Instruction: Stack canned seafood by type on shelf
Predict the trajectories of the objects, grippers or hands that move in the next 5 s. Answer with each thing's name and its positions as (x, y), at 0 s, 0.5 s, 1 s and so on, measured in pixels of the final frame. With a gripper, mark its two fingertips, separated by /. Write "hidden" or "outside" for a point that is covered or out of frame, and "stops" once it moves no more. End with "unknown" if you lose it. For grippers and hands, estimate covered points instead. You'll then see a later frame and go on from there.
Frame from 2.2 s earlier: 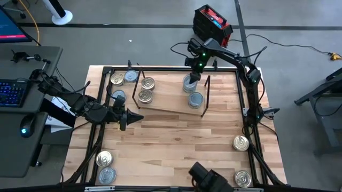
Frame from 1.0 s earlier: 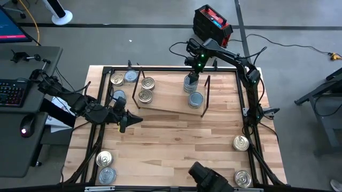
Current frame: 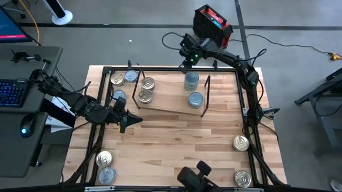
wooden shelf with black frame: (172, 93) (172, 93) (172, 93) (172, 93) (172, 93) (172, 93) (172, 93) (182, 93) (184, 93) stops
blue can: (119, 97) (119, 97) (119, 97) (119, 97) (119, 97) (119, 97) (119, 97) hidden hidden hidden (127, 102)
stack of blue cans: (191, 82) (192, 82) (193, 84) (195, 86) (197, 86) (197, 86) (198, 86) (206, 85) stops
stack of blue cans: (196, 100) (196, 100) (196, 100) (196, 101) (196, 101) (196, 101) (196, 101) (206, 100) (208, 100) stops
silver pull-tab can: (148, 84) (148, 84) (148, 84) (148, 84) (148, 84) (148, 84) (149, 84) (156, 86) (158, 86) stops
silver pull-tab can: (145, 97) (145, 97) (145, 97) (145, 97) (145, 97) (146, 97) (146, 97) (155, 99) (157, 99) stops
robot's left gripper: (143, 119)/(143, 119) (143, 119)/(143, 119) (143, 119)/(143, 119) (143, 119)/(143, 119) (132, 86)/(132, 86) (122, 91)/(122, 91) (132, 94)/(132, 94) (146, 97)/(146, 97) (123, 90)/(123, 90) (118, 96)/(118, 96) (127, 107)/(127, 107)
robot's right gripper: (185, 67)/(187, 64) (186, 72)/(186, 72) (188, 74)/(188, 74) (190, 79)/(190, 79) (186, 70)/(186, 70) (192, 65)/(192, 65) (202, 59)/(202, 59) stops

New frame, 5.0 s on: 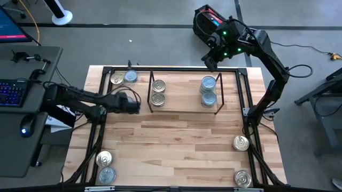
blue can: (127, 102) hidden (148, 141) (162, 147) (167, 150) (157, 151) (157, 151) (158, 152) (157, 151) (155, 147) (163, 148)
robot's left gripper: (127, 107)/(127, 107) (133, 133)/(133, 133) (148, 146)/(148, 146) (170, 154)/(170, 154) (161, 151)/(161, 151) (159, 146)/(159, 146) (146, 146)/(146, 146) (152, 146)/(152, 146) (152, 144)/(152, 144) (144, 146)/(144, 146) (154, 148)/(154, 148)
robot's right gripper: (202, 60)/(202, 60) (193, 84)/(193, 84) (190, 138)/(190, 138) (195, 159)/(195, 159) (205, 176)/(205, 176) (182, 161)/(182, 161) (177, 157)/(177, 157) (174, 151)/(174, 151) (174, 151)/(174, 151) (173, 151)/(173, 151) (175, 154)/(175, 154)

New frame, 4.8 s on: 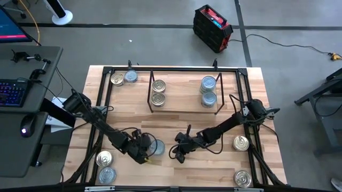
blue can: (157, 148) (171, 149) (172, 150) (172, 150) (172, 153) (172, 156) (172, 157) (172, 156) (170, 150) stops
robot's left gripper: (150, 146)/(150, 146) (163, 151)/(163, 151) (163, 150)/(163, 150) (166, 151)/(166, 151) (163, 152)/(163, 152) (168, 156)/(168, 156) (169, 156)/(169, 156) (160, 157)/(160, 157) (145, 142)/(145, 142) (139, 139)/(139, 139) (139, 139)/(139, 139)
robot's right gripper: (172, 152)/(172, 152) (176, 155)/(176, 155) (182, 156)/(182, 156) (180, 151)/(180, 151) (177, 151)/(177, 151) (178, 150)/(178, 150) (182, 146)/(182, 146) (180, 155)/(180, 155) (170, 158)/(171, 156) (167, 145)/(174, 140) (165, 151)/(173, 146)

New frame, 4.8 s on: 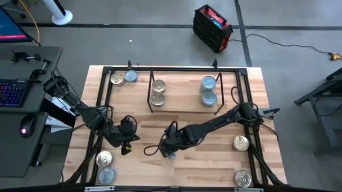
blue can: (171, 151) (169, 148) hidden hidden (193, 131) (186, 117) (185, 106) stops
robot's right gripper: (167, 147)/(174, 142) (167, 154)/(174, 149) (179, 151)/(182, 148) (211, 151)/(214, 148) (193, 125)/(195, 125) (184, 119)/(185, 120) (184, 107)/(185, 109) (181, 105)/(183, 109) (183, 107)/(186, 113) (183, 104)/(185, 109) (187, 106)/(191, 111)

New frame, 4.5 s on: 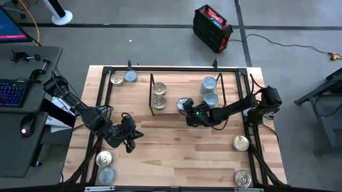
blue can: (184, 105) (185, 105) (186, 106) (186, 107) (186, 106) (186, 105) (186, 100) (185, 95) stops
robot's left gripper: (143, 135)/(143, 135) (143, 135)/(143, 135) (143, 135)/(143, 135) (150, 136)/(150, 136) (149, 137)/(149, 137) (142, 131)/(142, 131) (143, 128)/(143, 128) (142, 129)/(142, 129) (157, 141)/(157, 141) (140, 64)/(140, 64) (131, 74)/(131, 74)
robot's right gripper: (183, 104)/(185, 109) (188, 106)/(192, 111) (185, 115)/(190, 116) (188, 130)/(188, 130) (185, 118)/(185, 118) (187, 114)/(187, 114) (186, 108)/(186, 108) (185, 104)/(185, 104) (193, 120)/(193, 120) (198, 124)/(198, 124) (198, 124)/(198, 124)

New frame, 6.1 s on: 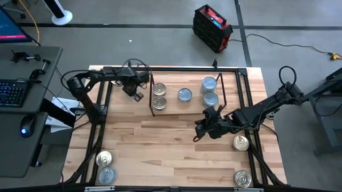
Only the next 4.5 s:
blue can: hidden hidden (130, 92) (127, 100) hidden hidden (163, 147) (177, 149) stops
robot's left gripper: (129, 93)/(129, 93) (130, 102)/(130, 102) (130, 88)/(130, 88) (128, 95)/(128, 95) (130, 112)/(130, 112) (139, 137)/(139, 137) (166, 148)/(166, 148) (175, 146)/(175, 146) (172, 146)/(172, 146) (171, 149)/(171, 149)
robot's right gripper: (195, 122)/(195, 122) (195, 125)/(195, 125) (194, 125)/(194, 125) (194, 125)/(194, 125) (194, 128)/(194, 128) (202, 147)/(202, 147) (206, 152)/(206, 152) (201, 153)/(201, 153) (191, 150)/(191, 150) (185, 148)/(185, 148)

